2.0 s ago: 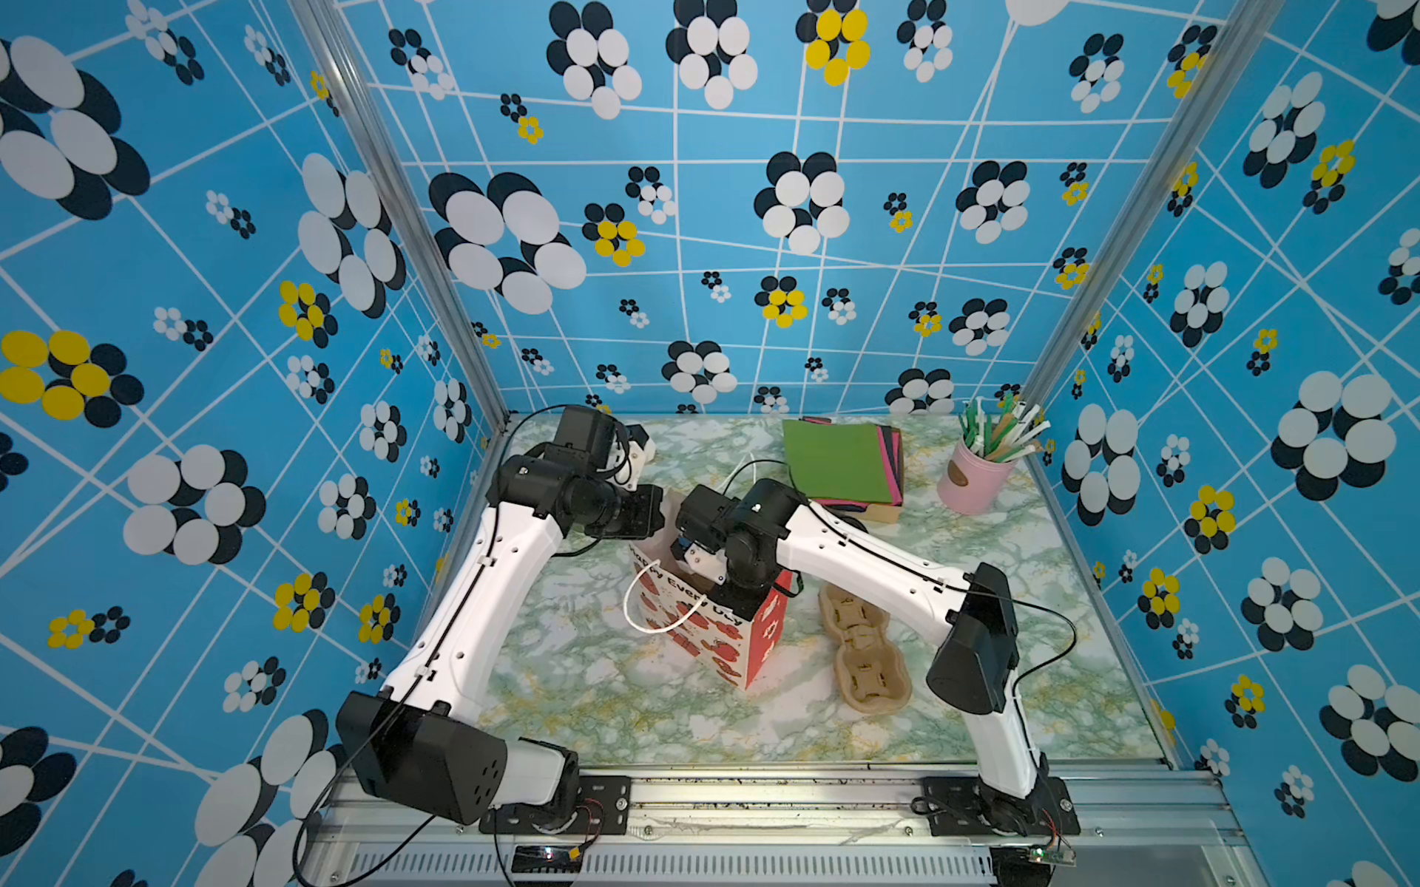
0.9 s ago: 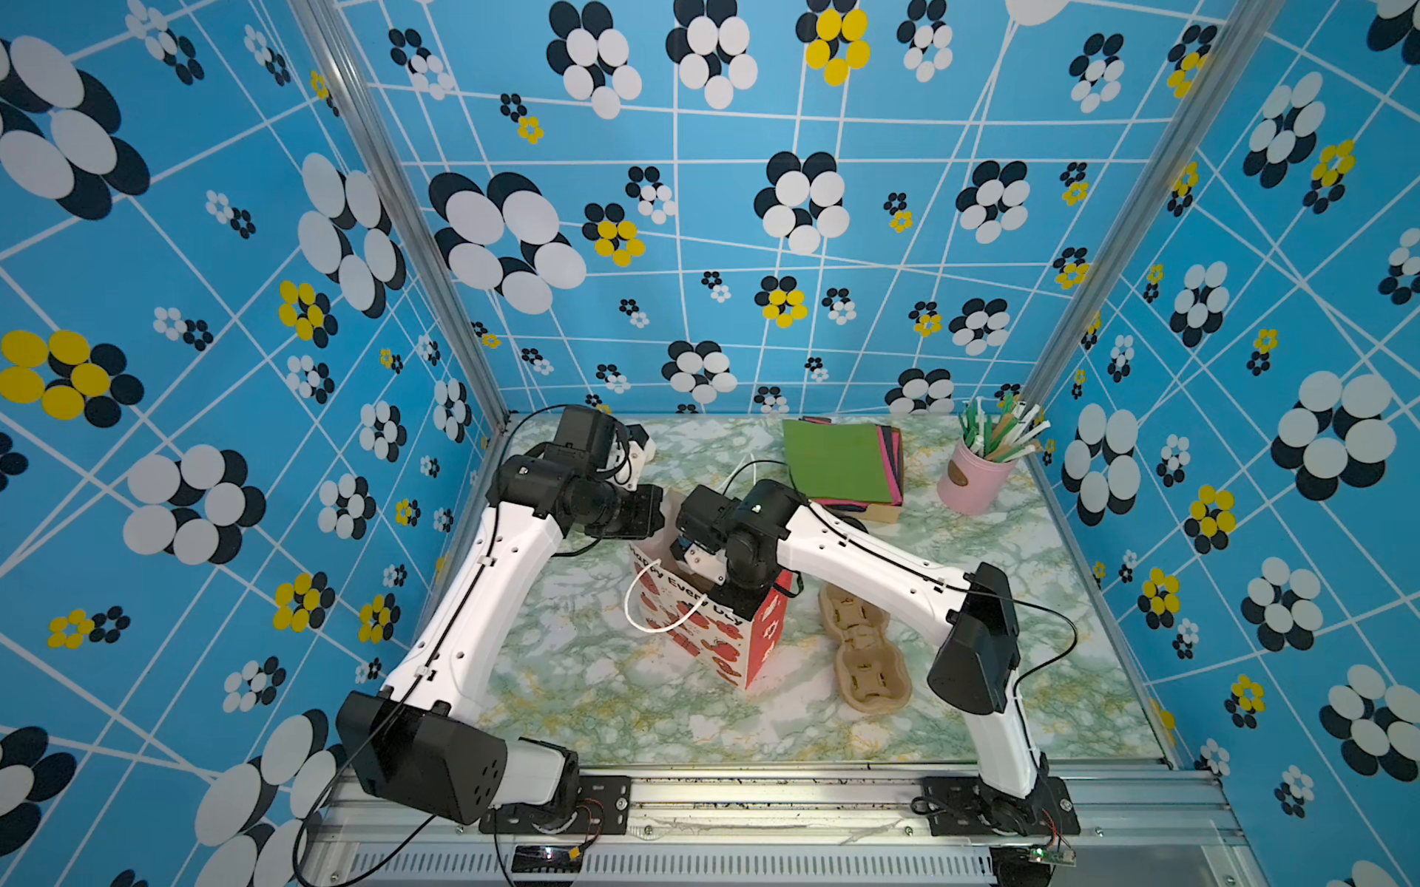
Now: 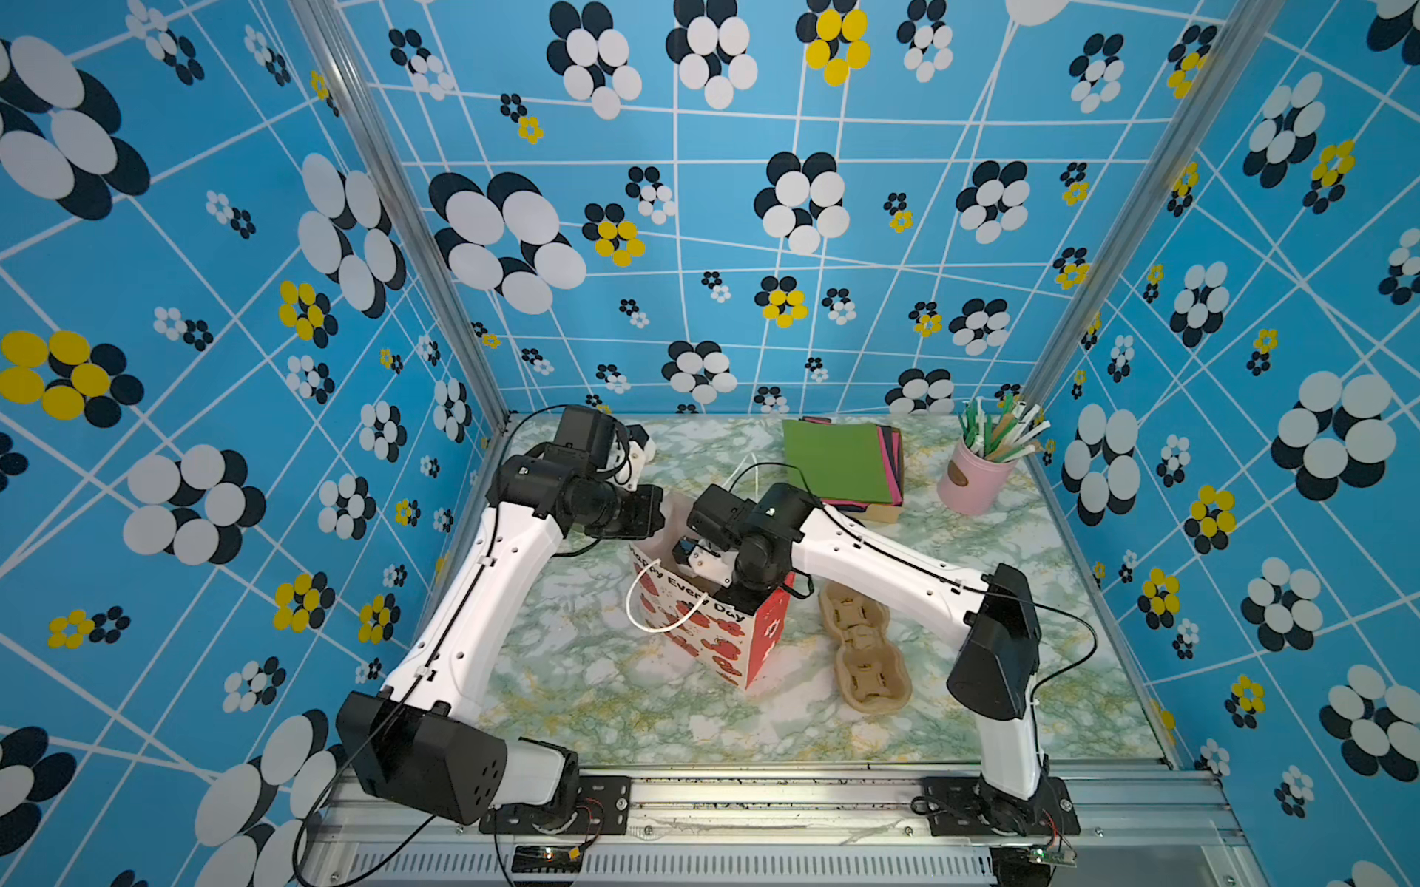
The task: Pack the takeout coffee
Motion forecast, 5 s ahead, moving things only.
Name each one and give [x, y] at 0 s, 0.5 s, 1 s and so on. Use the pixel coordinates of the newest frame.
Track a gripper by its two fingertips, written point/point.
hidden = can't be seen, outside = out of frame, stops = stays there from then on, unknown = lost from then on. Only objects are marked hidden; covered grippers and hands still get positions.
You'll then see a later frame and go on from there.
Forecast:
robot's left gripper: [663, 520]/[663, 520] [663, 520]/[663, 520] [663, 520]/[663, 520] [663, 520]/[663, 520] [663, 520]/[663, 520] [664, 521]/[664, 521] [665, 522]/[665, 522] [664, 522]/[664, 522] [657, 522]/[667, 523] [637, 487]/[677, 491] [620, 498]/[677, 508]
robot's right gripper: [730, 631]/[749, 593] [731, 632]/[749, 593] [733, 628]/[751, 591] [735, 628]/[754, 591] [734, 629]/[754, 590] [723, 621]/[749, 572] [716, 605]/[743, 554] [714, 576]/[743, 521] [756, 546]/[788, 486] [854, 478]/[908, 445] [970, 427]/[1024, 426]

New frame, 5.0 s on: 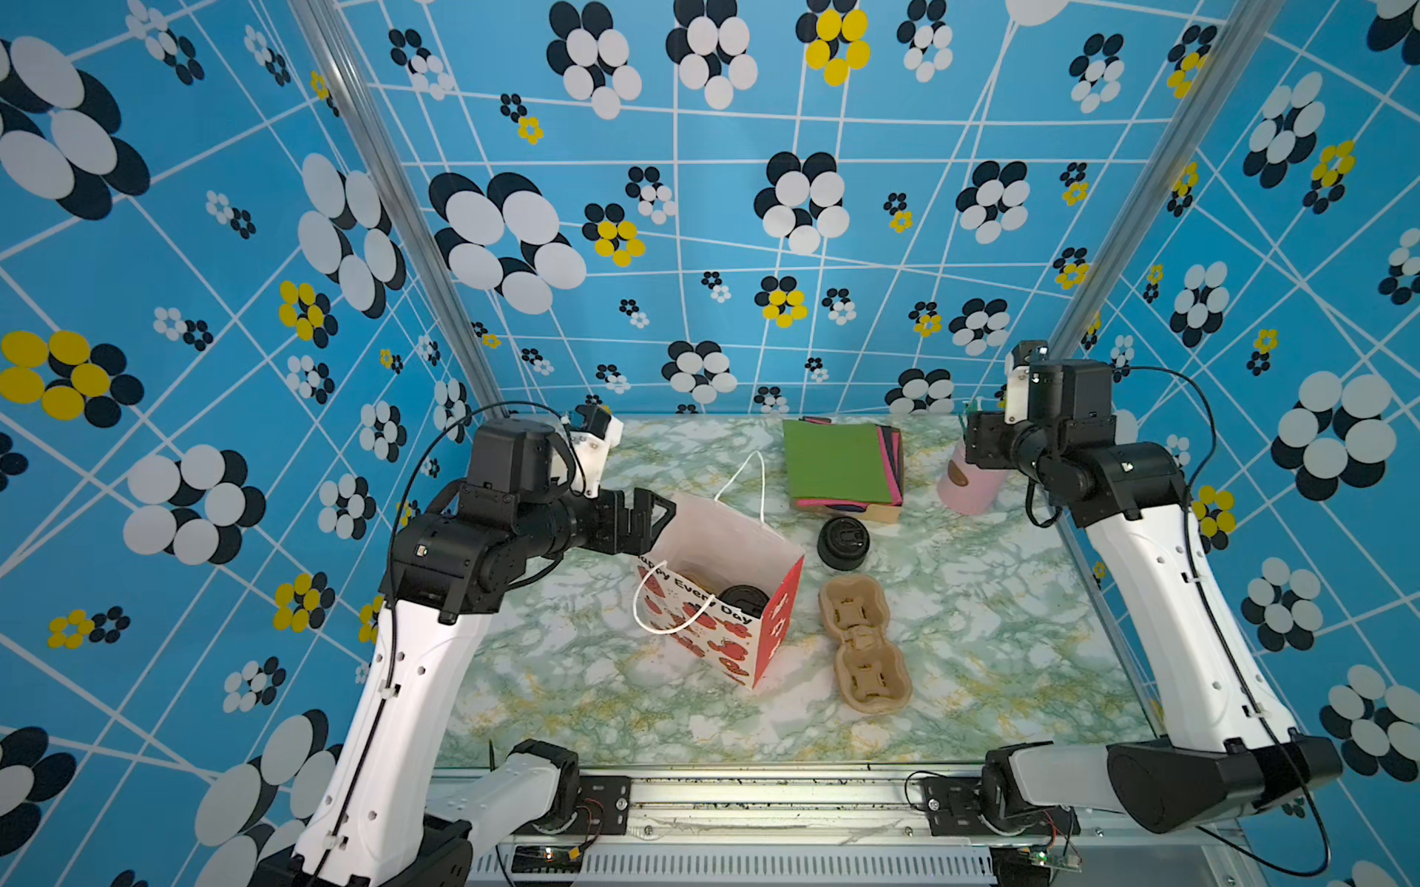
robot's right gripper: [970, 427]/[1024, 426] [970, 413]/[1004, 414] [964, 388]/[986, 388] [1006, 411]/[1029, 413] [1004, 434]/[1026, 436] [1005, 446]/[1018, 447] [1003, 449]/[1010, 450] [1003, 445]/[1004, 445] [1021, 427]/[1023, 427] [1007, 435]/[1029, 437] [999, 445]/[1012, 446]

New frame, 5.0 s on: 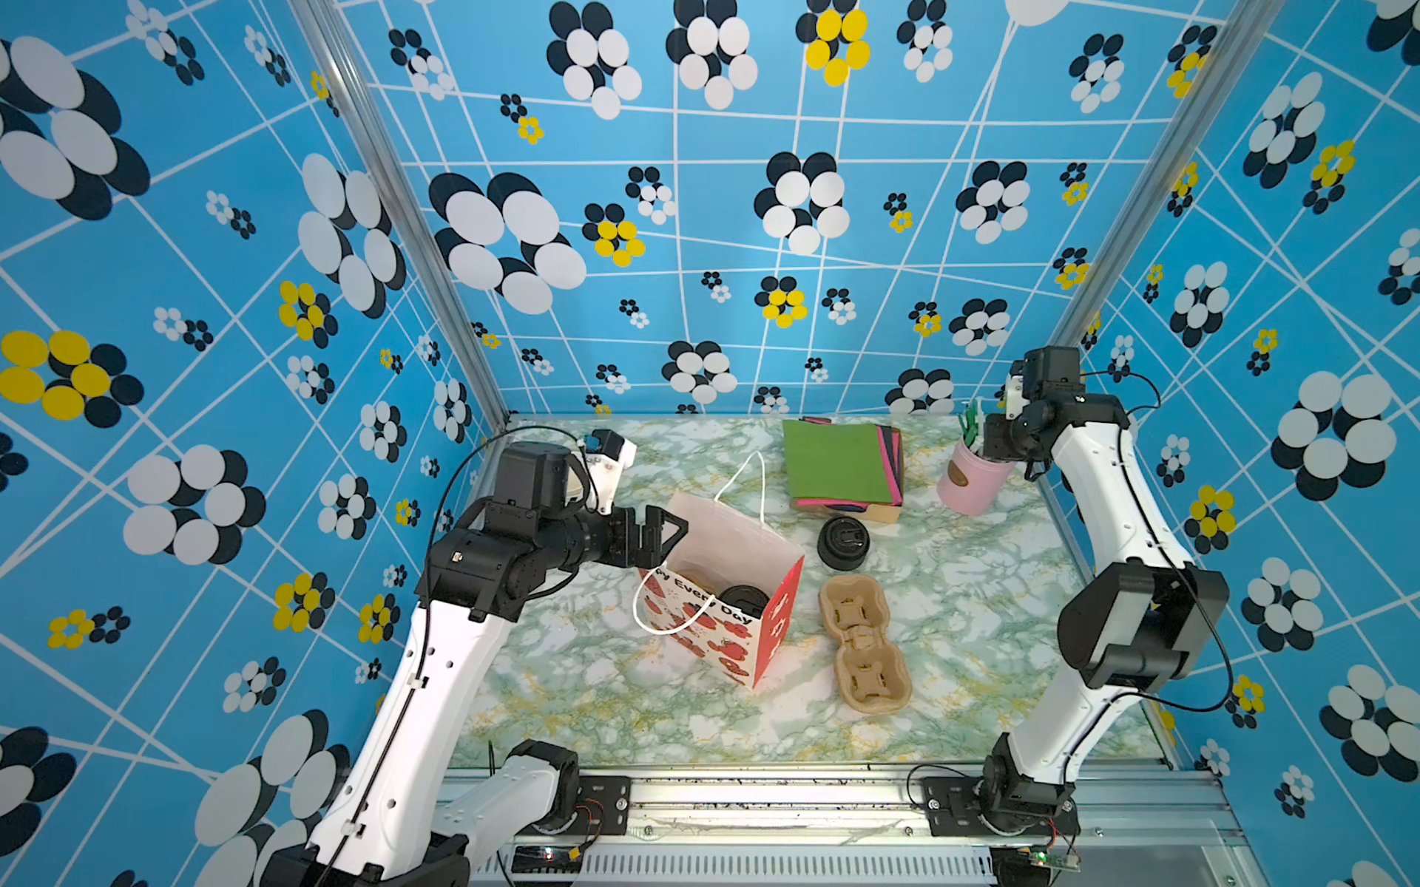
brown paper-wrapped straw: [985, 455] [985, 455] [988, 452] [993, 449] [1008, 443] [1027, 435] [1044, 383] [966, 381] [849, 410] [778, 438] [761, 487]
robot's right gripper: [999, 445]/[1012, 446] [1007, 444]/[1009, 444] [1023, 433]/[1024, 433] [1028, 432]/[1029, 432] [1049, 429]/[1051, 429] [1080, 418]/[1082, 419] [1101, 383]/[1103, 384] [987, 380]/[988, 380] [861, 408]/[863, 408] [800, 440]/[801, 439] [778, 497]/[779, 496]

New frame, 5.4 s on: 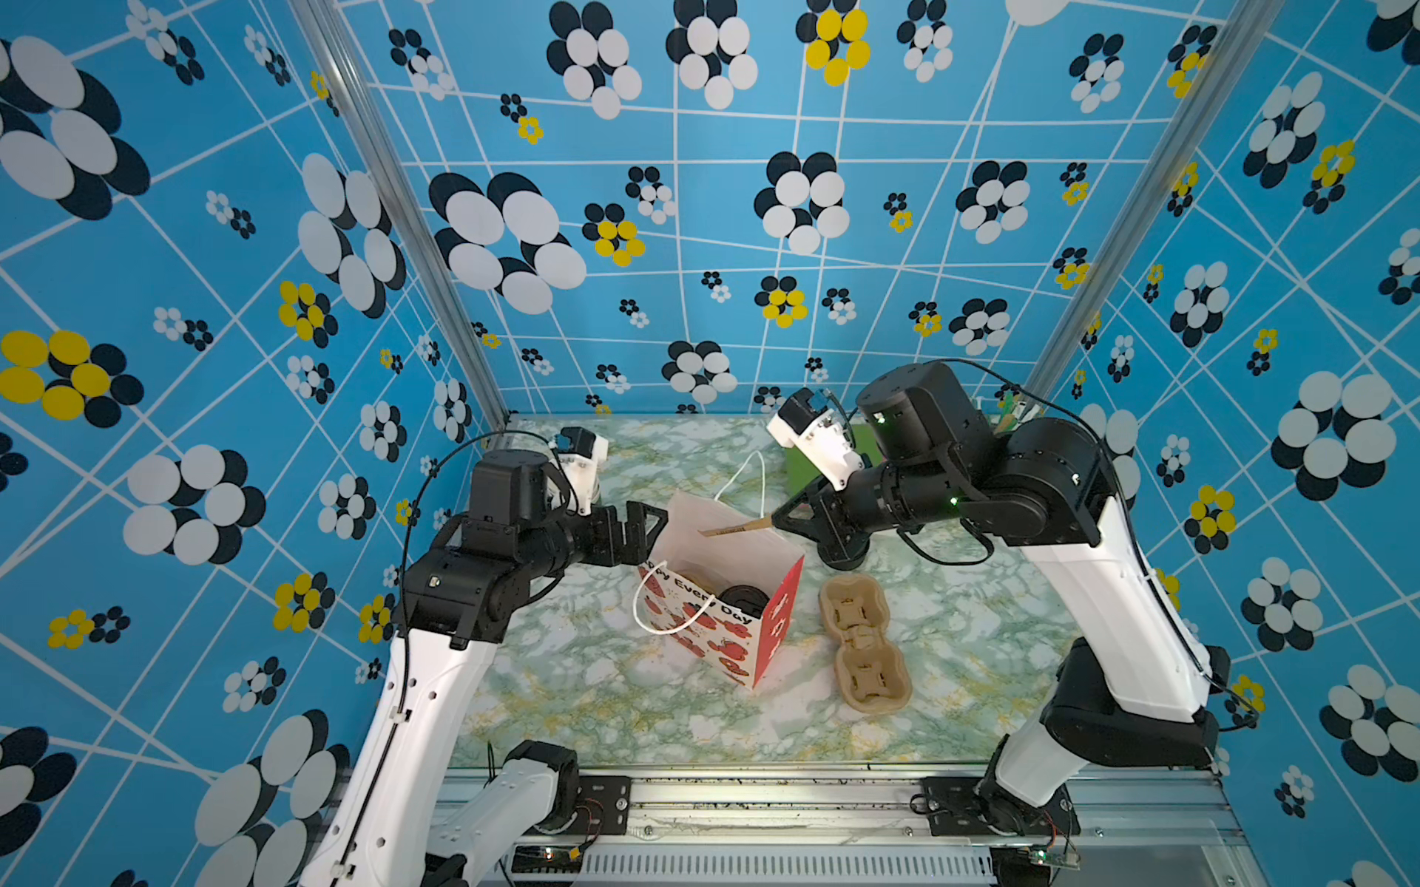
brown paper-wrapped straw: [748, 526] [725, 548] [718, 564] [714, 577] [714, 583] [711, 589] [708, 599] hidden hidden hidden hidden
robot's right gripper: [775, 522]/[776, 521] [752, 535]/[753, 534] [734, 545]/[735, 544] [730, 555]/[731, 554] [717, 557]/[735, 543] [710, 561]/[743, 534] [701, 583]/[742, 550] [693, 593]/[736, 560] [727, 535]/[776, 494] [842, 465]/[899, 454] [799, 463]/[830, 459]

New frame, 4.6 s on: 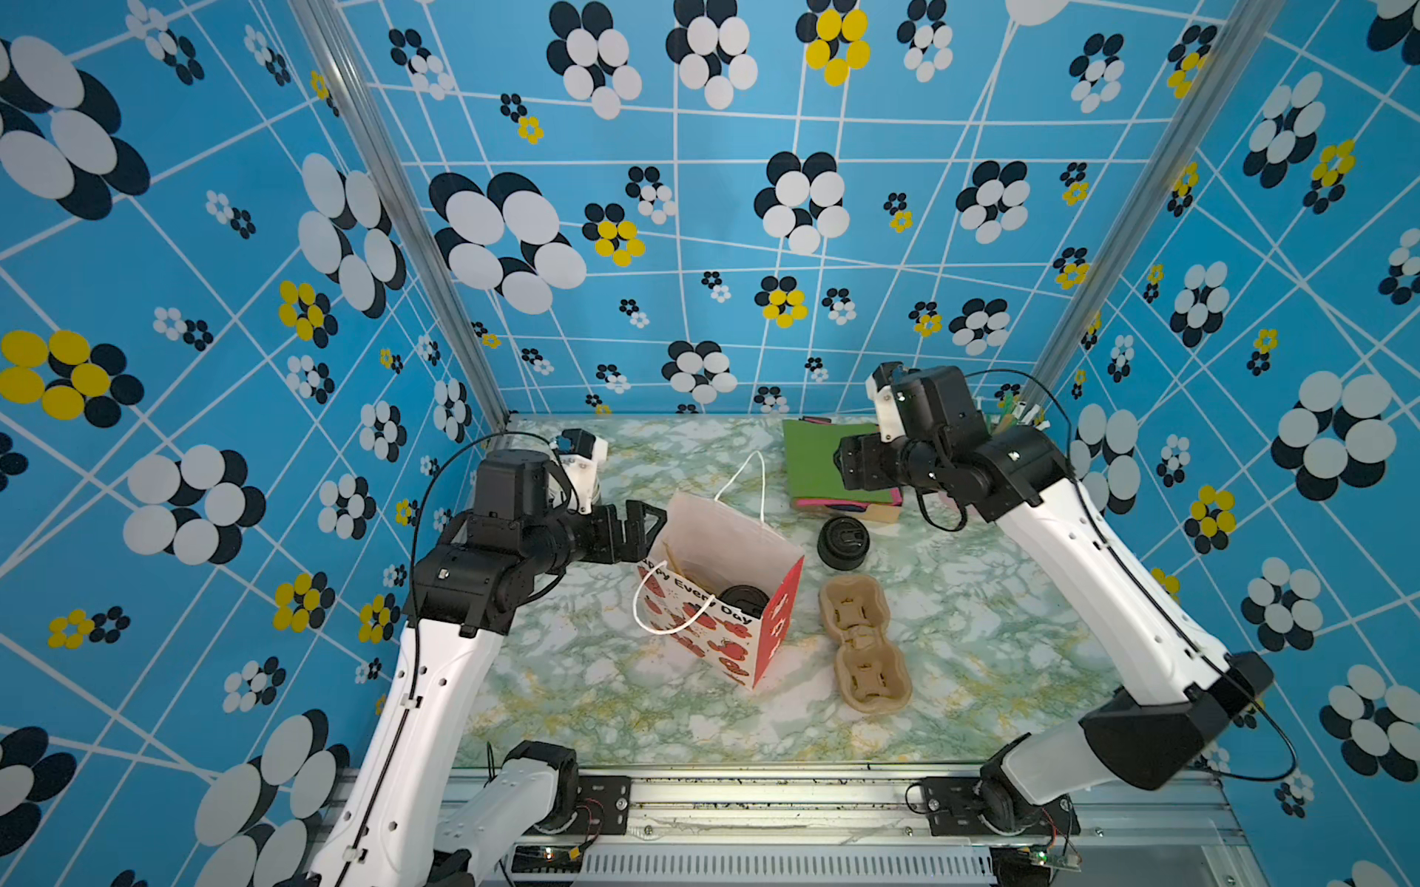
robot's right gripper: [836, 458]/[888, 451] [795, 464]/[823, 460] [782, 463]/[804, 459] [797, 459]/[798, 459] [786, 461]/[804, 459] [785, 464]/[808, 461] [793, 466]/[799, 464] [796, 458]/[797, 457] [783, 440]/[784, 440] [797, 443]/[799, 443] [841, 421]/[842, 421]

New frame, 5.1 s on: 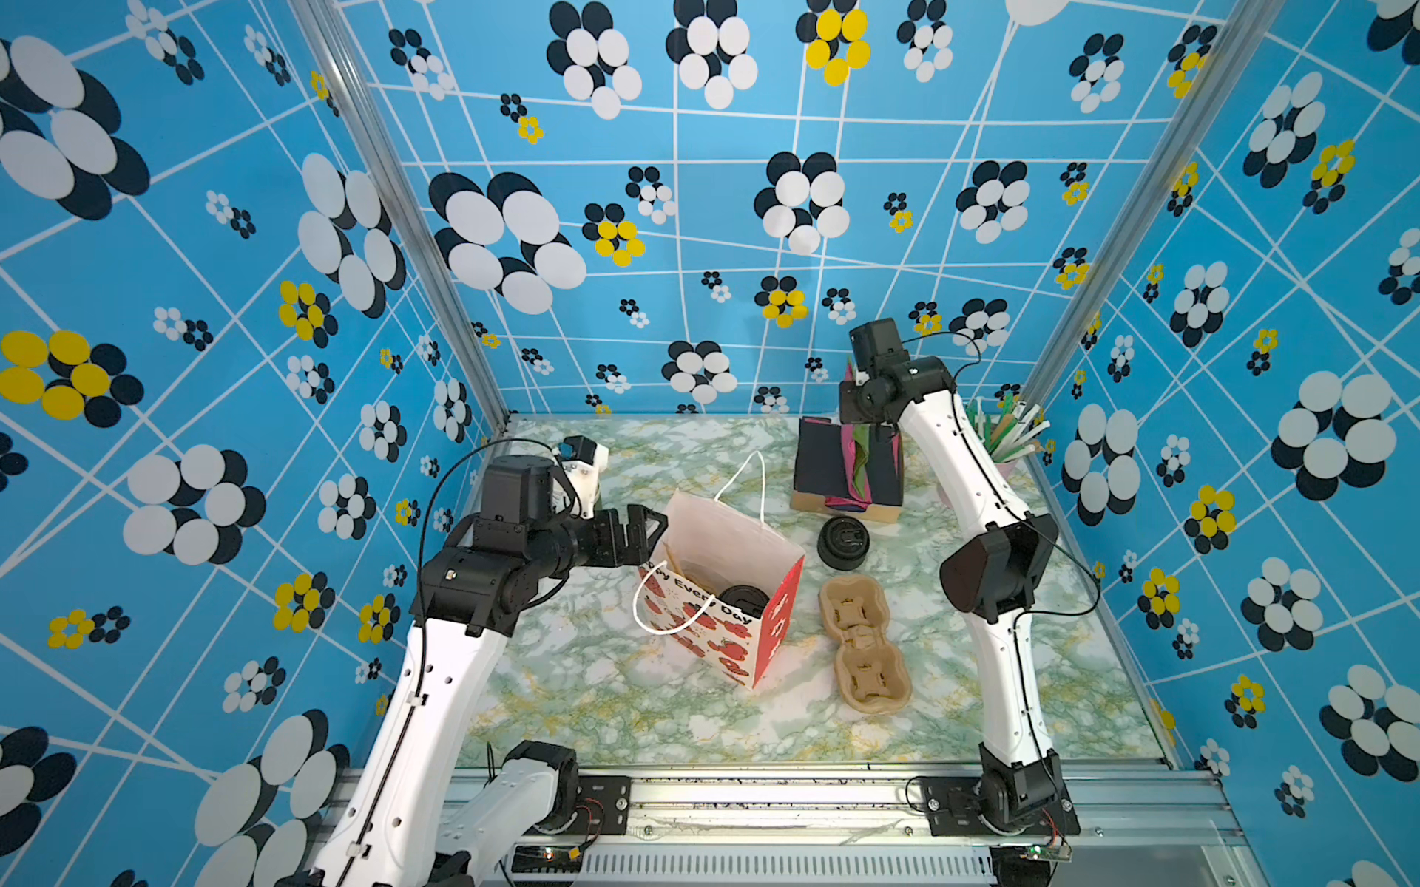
green napkin: [859, 455] [884, 449] [904, 444] [862, 459] [844, 470] [837, 469] [821, 464] [834, 463] stops
pink napkin: [859, 459] [882, 453] [901, 449] [871, 463] [860, 468] stops
robot's right gripper: [860, 407]/[862, 407] [892, 389]/[893, 389] [905, 390]/[907, 389] [839, 444]/[840, 444] [805, 461]/[813, 461] [803, 464]/[804, 464] [779, 459]/[780, 459] [821, 438]/[822, 439] [852, 449]/[854, 449] [863, 459]/[878, 457] [865, 454]/[899, 447]

